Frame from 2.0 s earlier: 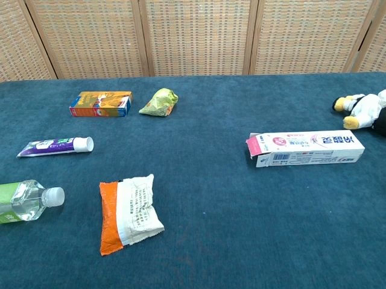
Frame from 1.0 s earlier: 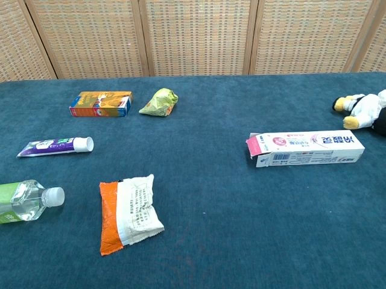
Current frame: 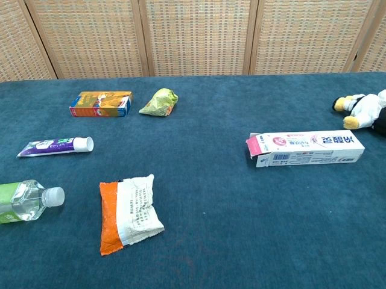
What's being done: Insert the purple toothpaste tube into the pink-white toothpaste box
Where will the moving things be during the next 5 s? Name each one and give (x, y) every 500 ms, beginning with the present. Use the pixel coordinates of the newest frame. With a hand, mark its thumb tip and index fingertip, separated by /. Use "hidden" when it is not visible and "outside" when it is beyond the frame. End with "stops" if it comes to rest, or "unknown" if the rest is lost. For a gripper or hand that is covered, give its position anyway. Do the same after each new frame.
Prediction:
purple toothpaste tube: (56, 147) (56, 147) (56, 147) (56, 147) (56, 147) (56, 147) (57, 149) (66, 137) (60, 99) (51, 72) (50, 63)
left robot hand: outside outside (0, 137)/(7, 113) (3, 142)/(19, 119) (18, 147)/(36, 126) (32, 154)/(46, 135) (37, 159)/(46, 141) (46, 146)/(52, 128) (42, 109)/(43, 89) (33, 85)/(31, 63) (29, 77)/(27, 53)

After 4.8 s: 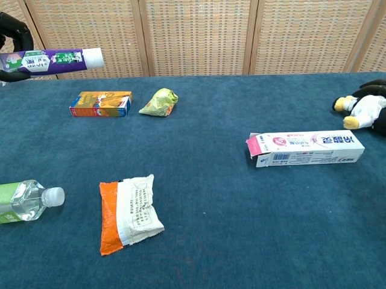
purple toothpaste tube: (51, 62) (49, 65) (49, 70) (51, 74) (52, 75) (57, 75) (73, 74) (86, 77) (99, 86) (115, 89) (127, 90)
pink-white toothpaste box: (306, 149) (306, 149) (306, 149) (308, 152) (309, 153) (298, 143) (277, 124) (264, 114) (261, 108) (258, 106) (257, 106)
left robot hand: (30, 76)/(28, 52) (28, 78)/(26, 55) (28, 83)/(27, 59) (30, 87)/(30, 64) (31, 89)/(30, 65) (35, 88)/(34, 64) (47, 88)/(50, 61) (58, 88)/(66, 62) (71, 95)/(82, 70) (86, 97)/(97, 72) (100, 98)/(110, 72)
right robot hand: (385, 148)/(352, 96) (345, 158)/(315, 105) (319, 165)/(294, 114) (318, 168)/(301, 127) (313, 169)/(306, 135) (297, 158)/(297, 126) (277, 141)/(278, 106) (265, 131)/(267, 95) (261, 125)/(264, 89) (258, 123)/(261, 87) (255, 123)/(259, 87)

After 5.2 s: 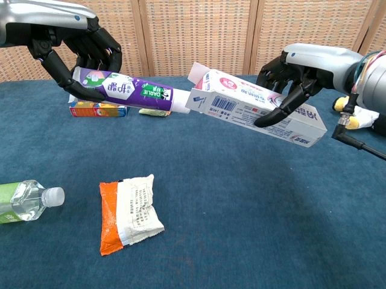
purple toothpaste tube: (130, 92) (123, 92) (132, 87) (138, 80) (146, 81) (161, 83) (188, 83) (203, 85) hidden hidden hidden
pink-white toothpaste box: (256, 106) (259, 104) (254, 105) (252, 107) (249, 107) (244, 103) (244, 101) (248, 96) (282, 90) (336, 115) (375, 155)
left robot hand: (105, 98)/(115, 73) (98, 98)/(107, 73) (106, 94)/(114, 68) (112, 88)/(120, 62) (120, 89)/(128, 62) (136, 91)/(142, 64) (159, 91)/(165, 64) (154, 98)/(192, 43) (128, 100)/(164, 44) (71, 111)/(107, 51) (19, 128)/(53, 63)
right robot hand: (255, 123)/(258, 87) (258, 122)/(261, 85) (254, 122)/(257, 86) (251, 125)/(254, 88) (248, 126)/(251, 88) (242, 124)/(246, 87) (242, 120)/(245, 82) (247, 114)/(250, 77) (279, 107)/(286, 72) (338, 132)/(343, 95) (379, 172)/(380, 134)

